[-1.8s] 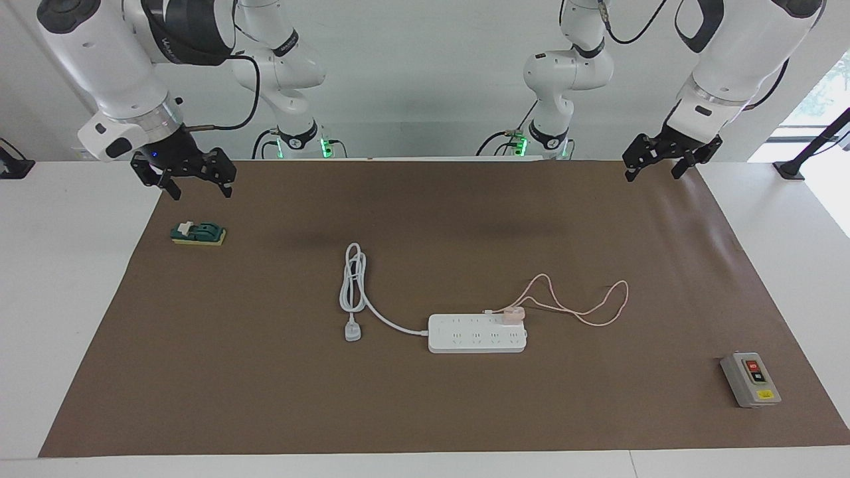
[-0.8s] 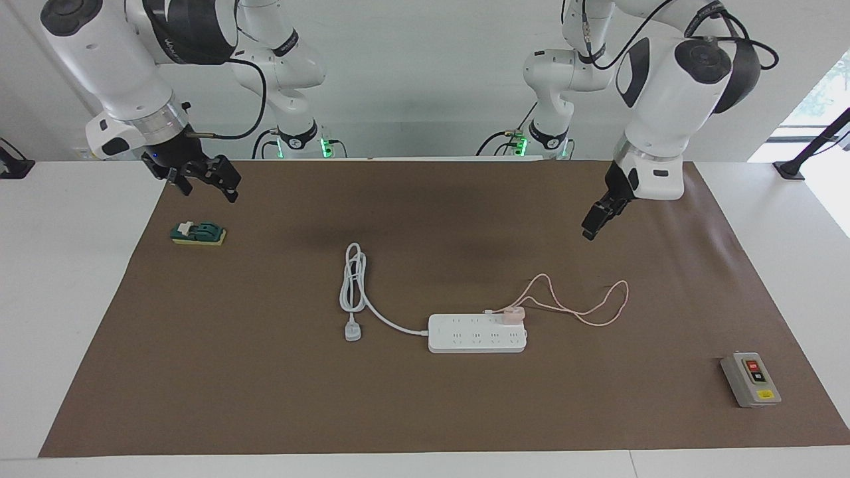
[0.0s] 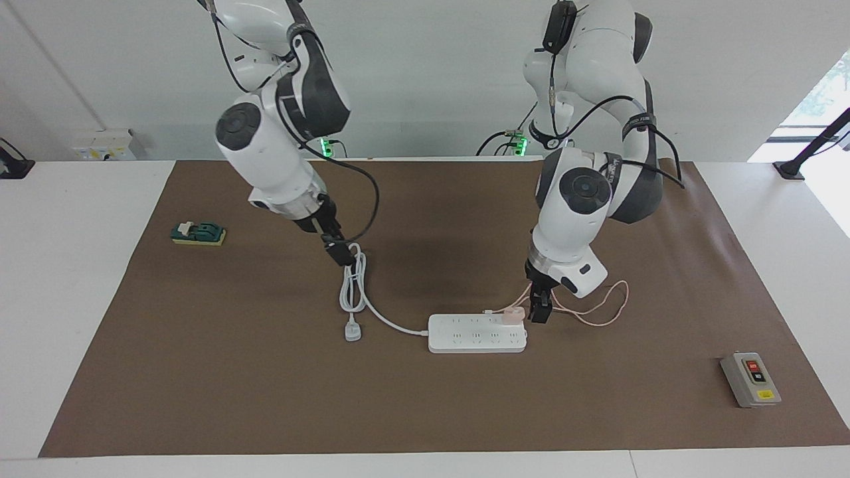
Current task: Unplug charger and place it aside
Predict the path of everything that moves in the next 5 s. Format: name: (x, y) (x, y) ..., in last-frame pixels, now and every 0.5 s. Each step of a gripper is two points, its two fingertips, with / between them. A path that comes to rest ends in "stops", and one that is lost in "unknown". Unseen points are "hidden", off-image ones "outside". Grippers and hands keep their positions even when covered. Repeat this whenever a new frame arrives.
pink charger with cable: (513, 315) (513, 315) (513, 315) (513, 315) (513, 315) (513, 315) (513, 315) (513, 315) (513, 315) (517, 301) (527, 282)
robot's left gripper: (535, 316)/(533, 279) (516, 329)/(514, 292) (519, 331)/(517, 295) (518, 329)/(517, 302) (517, 322)/(517, 310) (517, 322)/(517, 310) (517, 322)/(516, 310) (517, 322)/(516, 310) (517, 322)/(517, 310) (518, 318)/(518, 306) (533, 289)/(535, 277)
robot's right gripper: (334, 230)/(348, 261) (389, 264)/(397, 297) (410, 290)/(418, 323) (420, 305)/(426, 339) (424, 307)/(429, 341) (431, 312)/(434, 347) stops

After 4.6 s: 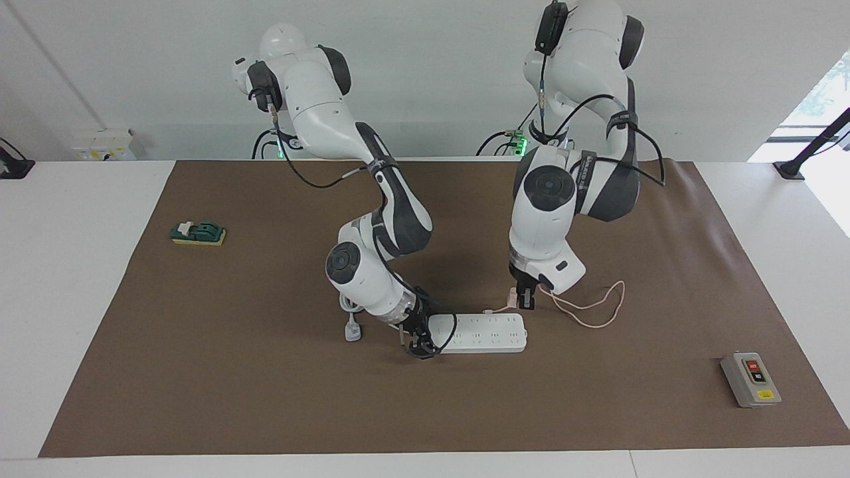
pink charger with cable: (519, 296) (531, 276) (552, 254) (592, 225) (583, 230) (585, 234) stops
robot's left gripper: (522, 306)/(522, 293) (534, 284)/(538, 272) (545, 249)/(556, 241) (586, 227)/(598, 223) (571, 231)/(583, 228) (579, 238)/(601, 235) (610, 235)/(644, 230) (654, 218)/(693, 209) (684, 189)/(726, 180) (674, 178)/(718, 171) (641, 176)/(685, 173)
robot's right gripper: (433, 318)/(436, 351) (433, 318)/(436, 351) (433, 318)/(436, 351) (433, 317)/(436, 352) (424, 314)/(429, 350) (370, 286)/(385, 320) (292, 244)/(313, 274) (234, 215)/(263, 236) (208, 187)/(249, 197) (197, 170)/(244, 176) (192, 173)/(241, 175)

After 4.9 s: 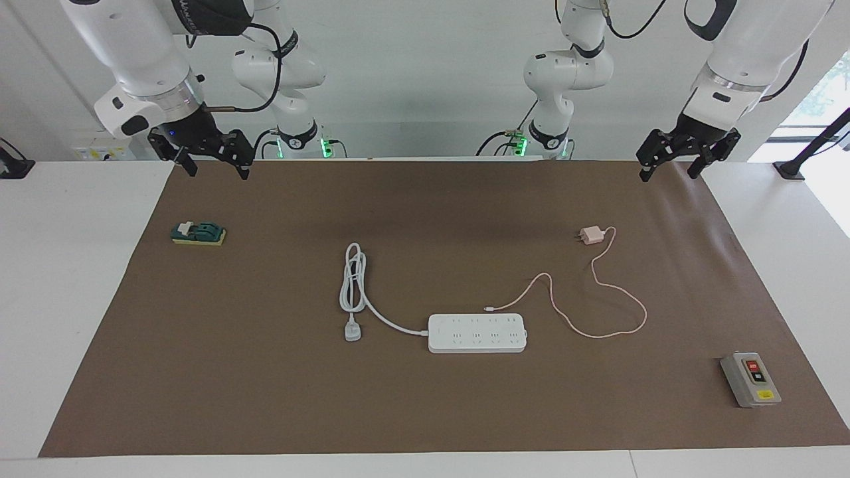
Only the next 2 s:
robot's left gripper: (646, 177)/(690, 174) (625, 172)/(669, 171) (620, 170)/(664, 169) stops
robot's right gripper: (195, 173)/(244, 175) (186, 166)/(234, 166) (186, 176)/(236, 175) (183, 183)/(232, 183) (180, 180)/(229, 180)

